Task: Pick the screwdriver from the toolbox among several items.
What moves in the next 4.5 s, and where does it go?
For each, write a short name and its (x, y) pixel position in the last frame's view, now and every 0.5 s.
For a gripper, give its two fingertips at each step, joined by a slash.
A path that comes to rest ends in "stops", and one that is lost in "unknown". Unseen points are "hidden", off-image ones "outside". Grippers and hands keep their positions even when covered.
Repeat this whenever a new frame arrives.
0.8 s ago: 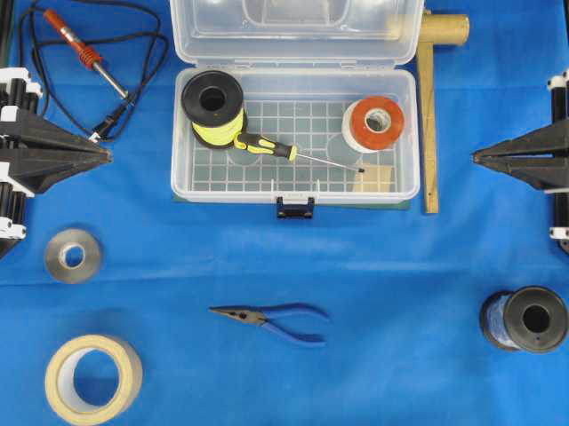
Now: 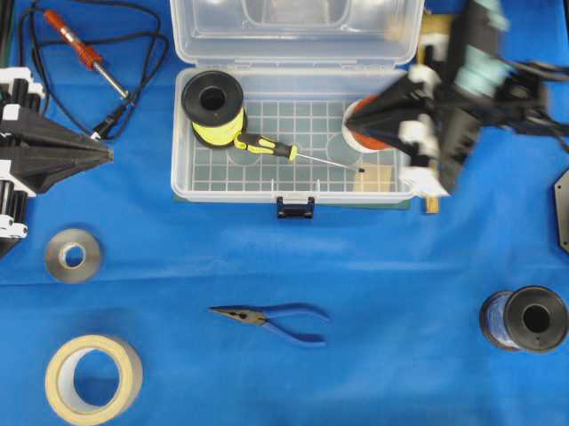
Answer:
yellow and black screwdriver: (295, 154) (295, 154) (296, 152) (302, 150) (315, 179) (296, 243) (279, 288) stops
robot's left gripper: (103, 154)/(102, 160) (100, 152)/(99, 158) (100, 152)/(99, 158) (101, 149)/(101, 155) (102, 142)/(102, 148) (102, 131)/(102, 137) stops
robot's right gripper: (349, 134)/(354, 114) (280, 137)/(303, 100) (264, 157)/(286, 124) (278, 154)/(288, 138) (290, 151)/(301, 132) (255, 273)/(262, 251) (248, 295)/(254, 275) (255, 296)/(270, 248) (337, 254)/(349, 195) unknown

